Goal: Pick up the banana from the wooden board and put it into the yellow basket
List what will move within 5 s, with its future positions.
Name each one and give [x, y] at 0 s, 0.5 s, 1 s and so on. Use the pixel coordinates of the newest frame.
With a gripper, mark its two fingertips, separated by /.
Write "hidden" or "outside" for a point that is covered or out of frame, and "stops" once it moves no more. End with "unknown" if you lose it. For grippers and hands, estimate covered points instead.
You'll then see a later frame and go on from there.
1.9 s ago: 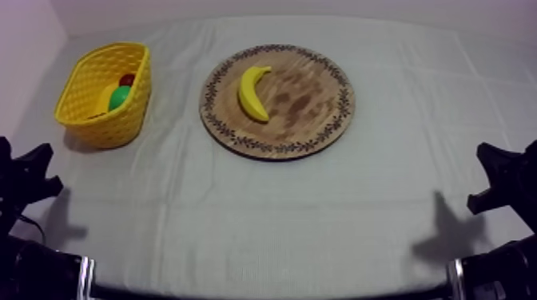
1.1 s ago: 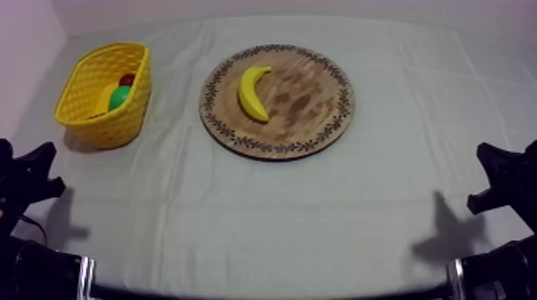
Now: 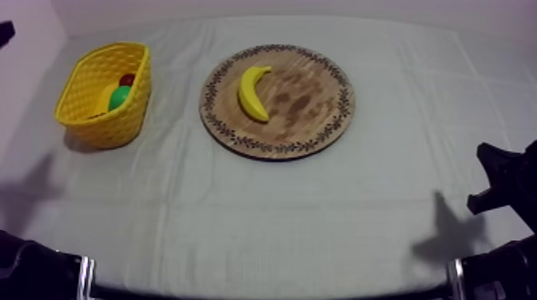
robot's left gripper: [11, 32]/[11, 32] outside outside outside outside outside [192, 12]/[239, 12] [193, 50]/[242, 51] [208, 73]/[252, 74] [221, 84]/[260, 87] [232, 83]/[260, 85]

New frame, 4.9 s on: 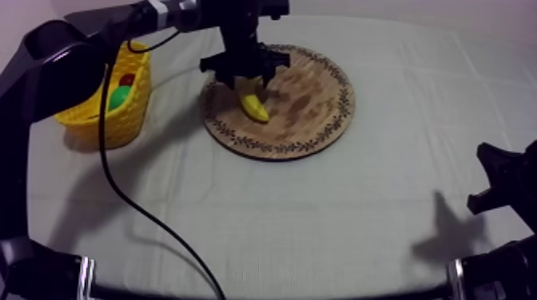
yellow banana: [251, 93] [251, 93] [241, 87] [185, 54] [129, 21] [93, 11] [89, 37] [101, 60] [100, 73] [96, 75] [100, 95]
robot's left gripper: [229, 83]/[261, 85] [233, 90]/[258, 92] [237, 85]/[255, 87] [215, 44]/[234, 44] [132, 4]/[152, 2] outside [87, 32]/[103, 32] [96, 61]/[112, 61] [97, 71]/[113, 72] [91, 67]/[107, 68] [71, 73]/[104, 72]

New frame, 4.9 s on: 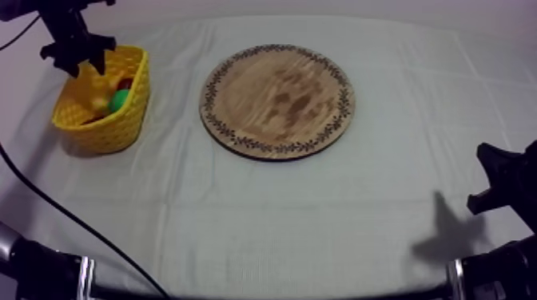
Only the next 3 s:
robot's left gripper: [76, 74]/[104, 73] [67, 65]/[102, 63] [54, 27]/[72, 25] [25, 4]/[26, 4] outside [25, 122]/[25, 122] [46, 149]/[46, 149]

